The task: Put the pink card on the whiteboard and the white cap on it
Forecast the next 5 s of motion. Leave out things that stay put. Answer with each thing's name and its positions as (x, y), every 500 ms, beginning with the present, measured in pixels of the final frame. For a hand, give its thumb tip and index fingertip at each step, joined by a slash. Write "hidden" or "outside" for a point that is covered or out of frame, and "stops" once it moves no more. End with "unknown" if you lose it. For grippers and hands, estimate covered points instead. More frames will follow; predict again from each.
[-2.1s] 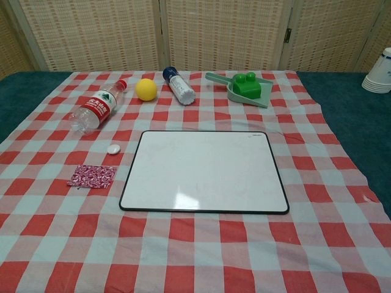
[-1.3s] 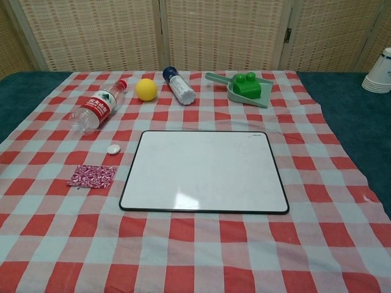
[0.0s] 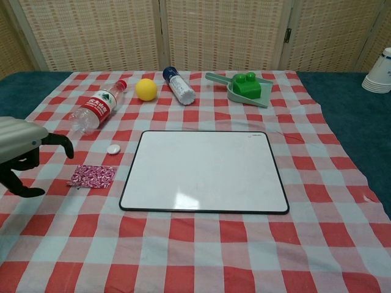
pink patterned card: (92, 176) (92, 176) (92, 176) (92, 176) (92, 176) (91, 177) (113, 168) (150, 151) (180, 163) (199, 165) (199, 165)
silver and black robot hand: (43, 192)/(71, 157) (75, 184)/(90, 155) (82, 187)/(100, 154) (84, 192)/(101, 160) (86, 192)/(101, 165) (86, 190)/(98, 166) (108, 179)/(118, 156) (144, 163)/(155, 140) (175, 173)/(184, 150) (194, 169)/(202, 143) (143, 152)/(150, 132)

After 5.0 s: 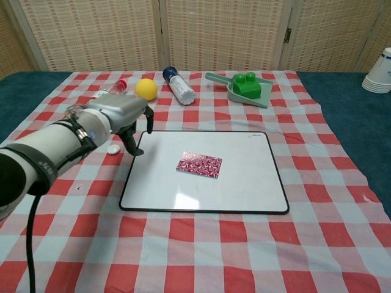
small round white cap: (114, 149) (114, 149) (114, 149) (114, 148) (113, 147) (121, 145) (161, 142) (203, 159) (209, 160) (206, 161) (204, 162)
silver and black robot hand: (143, 152)/(150, 132) (120, 151)/(126, 137) (117, 153)/(123, 139) (112, 155)/(116, 142) (112, 154)/(116, 142) (120, 153)/(124, 140) (159, 150)/(164, 136) (202, 168)/(206, 152) (208, 169)/(212, 153) (205, 167)/(209, 151) (179, 150)/(186, 128)

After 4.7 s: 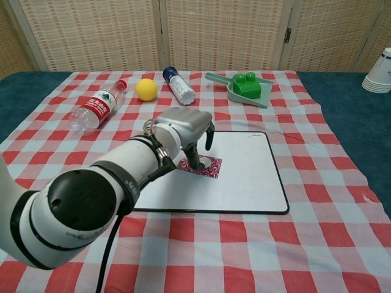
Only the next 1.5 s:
silver and black robot hand: (203, 167)/(208, 150) (163, 138)/(172, 114) (131, 115)/(143, 85) outside

